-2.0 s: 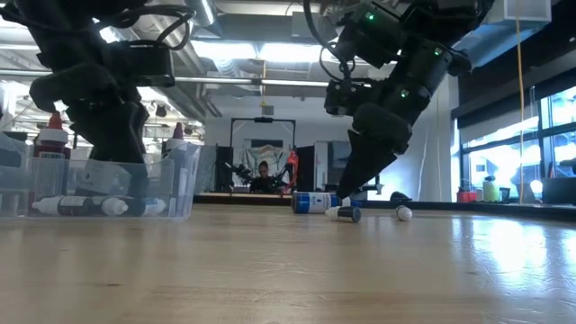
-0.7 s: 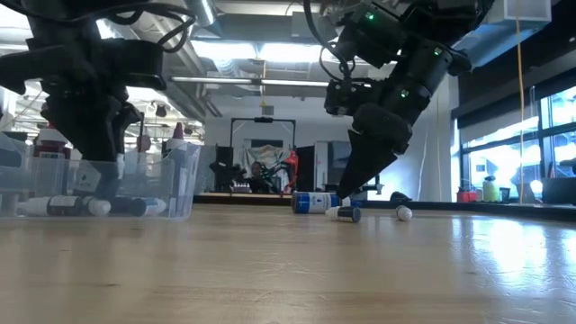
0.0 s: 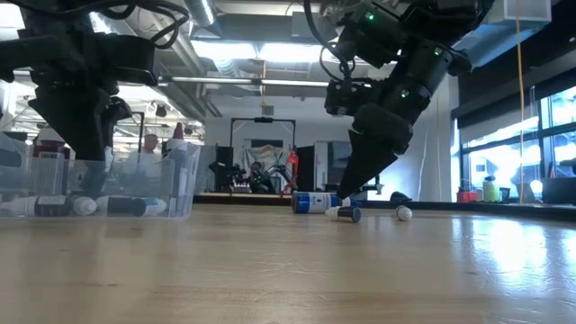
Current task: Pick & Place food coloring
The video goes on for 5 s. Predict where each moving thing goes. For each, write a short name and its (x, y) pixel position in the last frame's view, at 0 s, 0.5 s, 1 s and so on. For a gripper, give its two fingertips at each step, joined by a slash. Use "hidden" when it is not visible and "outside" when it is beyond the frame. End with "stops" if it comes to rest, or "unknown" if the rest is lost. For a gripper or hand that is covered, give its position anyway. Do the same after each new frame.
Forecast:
small dark green bottle with white cap: (344, 214) (344, 214) (343, 214) (340, 214) (299, 167) (244, 97) (232, 76) (235, 84) (238, 91) stops
small dark bottle with white cap: (96, 180) (125, 197) (127, 206) stops
small blue bottle with white cap: (147, 207) (150, 207) (164, 207) stops
robot's left gripper: (107, 172)/(101, 171) (108, 173)/(99, 171) (110, 170)/(101, 167) (159, 114)/(157, 109) (187, 101)/(186, 97) (193, 107)/(188, 104) (227, 89)/(224, 88) (228, 86)/(226, 85) (229, 84)/(227, 84) stops
robot's right gripper: (339, 198)/(342, 196) (340, 198)/(342, 196) (337, 216)/(339, 211) (343, 218)/(343, 216) (316, 192)/(316, 191) (235, 89)/(235, 92) (224, 67)/(225, 71) (231, 81)/(232, 85) (236, 90)/(236, 94) stops

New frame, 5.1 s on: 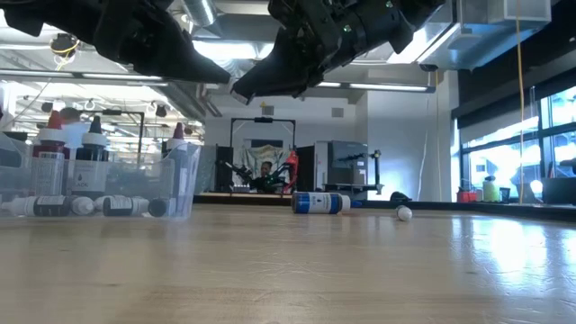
small dark green bottle with white cap: (239, 93) (237, 100) (162, 142) (134, 175) (123, 188) stops
small red bottle with white cap: (403, 213) (403, 213) (403, 213) (403, 213) (403, 213) (403, 213) (403, 213) (403, 213) (404, 212) (404, 211) (393, 202)
robot's left gripper: (230, 81)/(229, 80) (227, 88)/(226, 88) (163, 127)/(160, 126) (134, 160)/(131, 159) (132, 174)/(128, 175) (138, 165)/(132, 165) (184, 120)/(180, 119) (194, 113)/(189, 113) (194, 113)/(189, 114) (194, 113)/(189, 114) (200, 109)/(197, 108)
robot's right gripper: (235, 90)/(236, 93) (241, 97)/(243, 101) (308, 168)/(312, 165) (325, 187)/(328, 183) (348, 198)/(351, 193) (367, 206)/(376, 199) (389, 203)/(404, 192) (389, 209)/(415, 203) (390, 223)/(415, 221) (398, 225)/(408, 223) (375, 207)/(380, 206)

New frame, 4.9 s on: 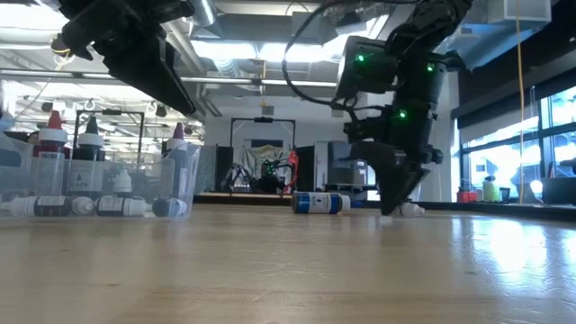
small red bottle with white cap: (405, 210) (300, 122) hidden hidden hidden hidden hidden hidden (229, 9) (191, 50) (148, 102)
robot's left gripper: (194, 112)/(190, 113) (225, 107)/(223, 105) (236, 95)/(237, 93) (239, 48)/(239, 42) (236, 5)/outside outside outside outside outside (221, 54)/(221, 54) (131, 126)/(130, 123)
robot's right gripper: (386, 215)/(391, 214) (286, 132)/(291, 131) (215, 14)/(219, 20) outside outside outside outside outside outside (284, 49)/(281, 62) (293, 82)/(296, 88)

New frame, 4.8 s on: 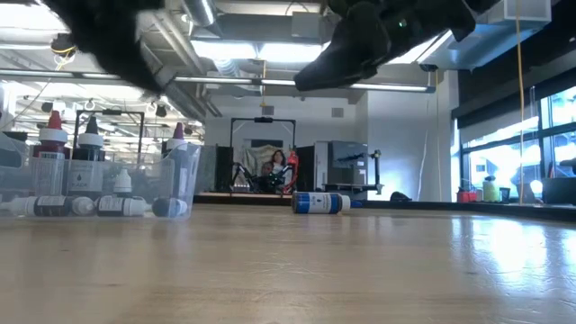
small red bottle with white cap: (162, 80) (126, 135) (133, 137) (140, 153) (144, 190) (146, 205) stops
robot's left gripper: (165, 95)/(165, 92) (122, 150)/(120, 150) (119, 158)/(116, 159) (131, 153)/(130, 154) (121, 157)/(118, 159) (152, 109)/(153, 106) (170, 100)/(176, 99) (175, 103)/(182, 103) stops
robot's right gripper: (294, 82)/(296, 88) (293, 81)/(296, 87) (294, 82)/(296, 88) (294, 82)/(296, 88) (294, 83)/(296, 89) (294, 83)/(297, 89) (314, 113)/(317, 112) (337, 150)/(338, 144) (340, 155)/(336, 156) (347, 198)/(341, 194) (348, 205)/(342, 201)

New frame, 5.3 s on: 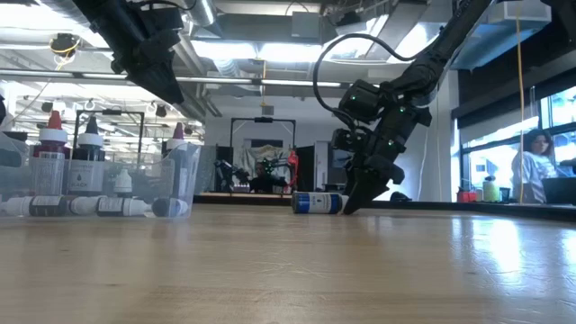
large blue food coloring bottle: (324, 202) (326, 202) (299, 153) (272, 103) (249, 163) (234, 171) (226, 178) stops
robot's left gripper: (175, 102)/(182, 102) (175, 102)/(182, 102) (175, 102)/(181, 103) (173, 107)/(178, 106) (171, 110)/(175, 107) (171, 110)/(175, 107) (171, 110)/(175, 107) (171, 110)/(175, 107) (171, 110)/(175, 107) (172, 109)/(176, 106) (213, 73)/(211, 59)
robot's right gripper: (345, 217)/(340, 213) (345, 215)/(342, 213) (334, 169)/(330, 165) (285, 93)/(272, 84) (257, 145)/(243, 141) (238, 153)/(221, 146) (236, 156)/(218, 149) (238, 157)/(216, 148) (231, 147)/(197, 128) (275, 120)/(247, 88) (354, 133)/(312, 135)

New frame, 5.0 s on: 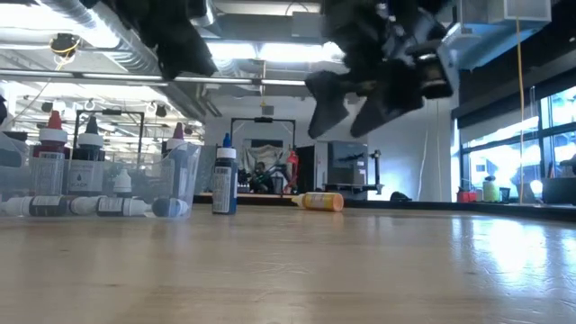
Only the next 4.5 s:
large blue food coloring bottle: (225, 178) (225, 178) (225, 178) (225, 178) (225, 178) (225, 178) (225, 178) (225, 170) (219, 128) (172, 88)
large purple food coloring bottle: (177, 169) (177, 169) (177, 169) (177, 169) (177, 169) (177, 169) (177, 169) (177, 169) (175, 169) (166, 170)
robot's left gripper: (213, 73)/(211, 59) (254, 70)/(252, 59) (258, 82)/(258, 73) (242, 110)/(241, 104) (240, 110)/(238, 105) (235, 128)/(234, 124) (231, 156)/(229, 155) (229, 159)/(226, 158) (234, 95)/(232, 92) (181, 67)/(178, 62)
robot's right gripper: (354, 133)/(312, 135) (341, 95)/(315, 97) (361, 122)/(332, 124) (363, 124)/(334, 128) (366, 126)/(336, 130) (366, 127)/(336, 130) (367, 128)/(337, 132) stops

